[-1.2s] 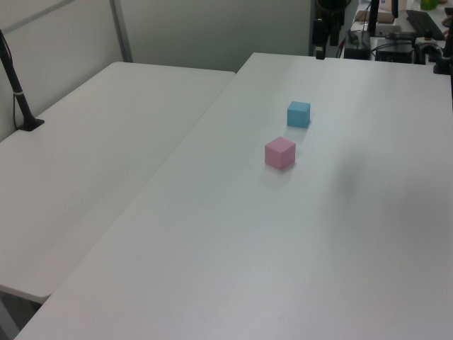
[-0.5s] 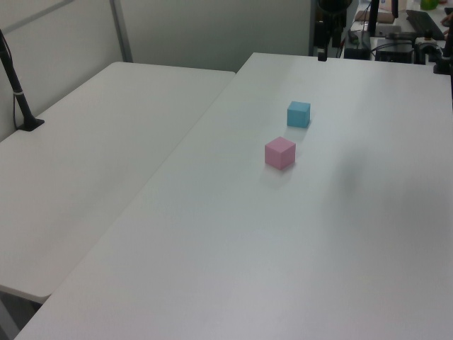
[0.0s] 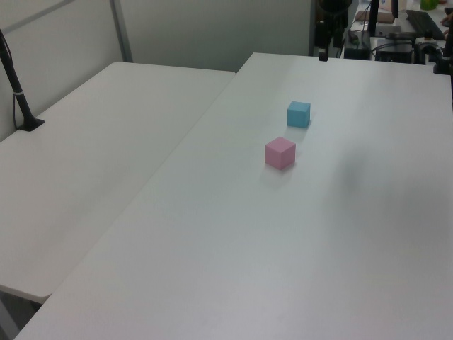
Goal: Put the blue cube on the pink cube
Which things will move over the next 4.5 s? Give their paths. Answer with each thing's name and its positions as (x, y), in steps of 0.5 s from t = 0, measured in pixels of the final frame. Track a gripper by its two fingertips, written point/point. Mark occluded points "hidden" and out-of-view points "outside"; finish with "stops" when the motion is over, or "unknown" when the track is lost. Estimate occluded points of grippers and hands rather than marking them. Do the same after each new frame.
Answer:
blue cube: (299, 115) (299, 115) (299, 115) (299, 115) (299, 115) (299, 115) (296, 115) (286, 115) (277, 122) (277, 134)
gripper: (337, 48)/(324, 61) (335, 52)/(323, 65) (324, 63)/(312, 76) (314, 79)/(303, 92) (313, 86)/(302, 99) (310, 100)/(300, 115) (305, 103)/(294, 117) (285, 111)/(278, 120) (274, 118)/(268, 128) (277, 131)/(270, 142)

